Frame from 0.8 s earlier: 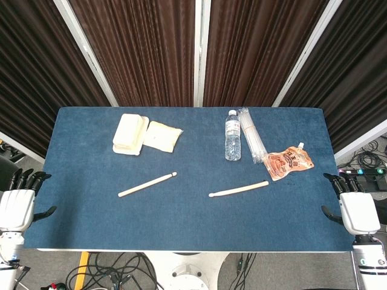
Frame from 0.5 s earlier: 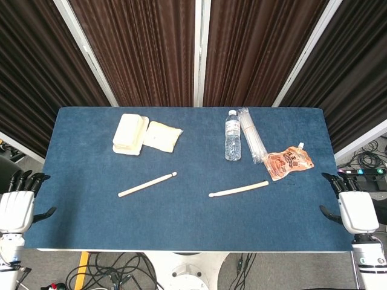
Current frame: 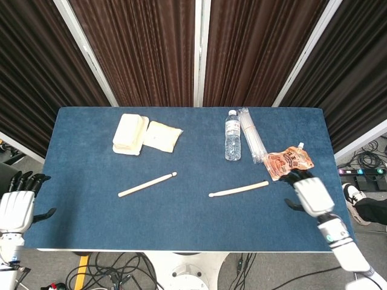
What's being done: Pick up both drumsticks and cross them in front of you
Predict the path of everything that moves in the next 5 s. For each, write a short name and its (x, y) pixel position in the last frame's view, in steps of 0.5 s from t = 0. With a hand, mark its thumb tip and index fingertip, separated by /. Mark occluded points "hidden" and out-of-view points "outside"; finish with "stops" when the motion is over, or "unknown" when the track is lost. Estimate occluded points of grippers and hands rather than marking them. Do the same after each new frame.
wooden drumstick: (239, 189) (239, 189) (238, 188) (238, 188) (242, 179) (266, 164) (276, 162) (279, 161) (278, 163) (276, 170) (241, 179)
wooden drumstick: (148, 184) (148, 184) (148, 184) (148, 184) (148, 184) (148, 184) (148, 184) (148, 184) (148, 184) (150, 181) (171, 178)
left robot hand: (56, 209)/(50, 177) (54, 210)/(48, 179) (54, 210)/(48, 179) (54, 211)/(48, 180) (73, 201)/(72, 172) (112, 192)/(118, 170) (128, 193)/(135, 178) (129, 195)/(134, 183) (129, 195)/(134, 184) (134, 194)/(138, 183) (152, 192)/(157, 180)
right robot hand: (285, 199)/(280, 178) (261, 193)/(256, 181) (256, 190)/(250, 181) (255, 191)/(249, 182) (260, 183)/(255, 173) (285, 170)/(283, 161) (294, 169)/(293, 160) (296, 169)/(295, 161) (294, 170)/(293, 162) (293, 178)/(291, 169) (256, 186)/(256, 178)

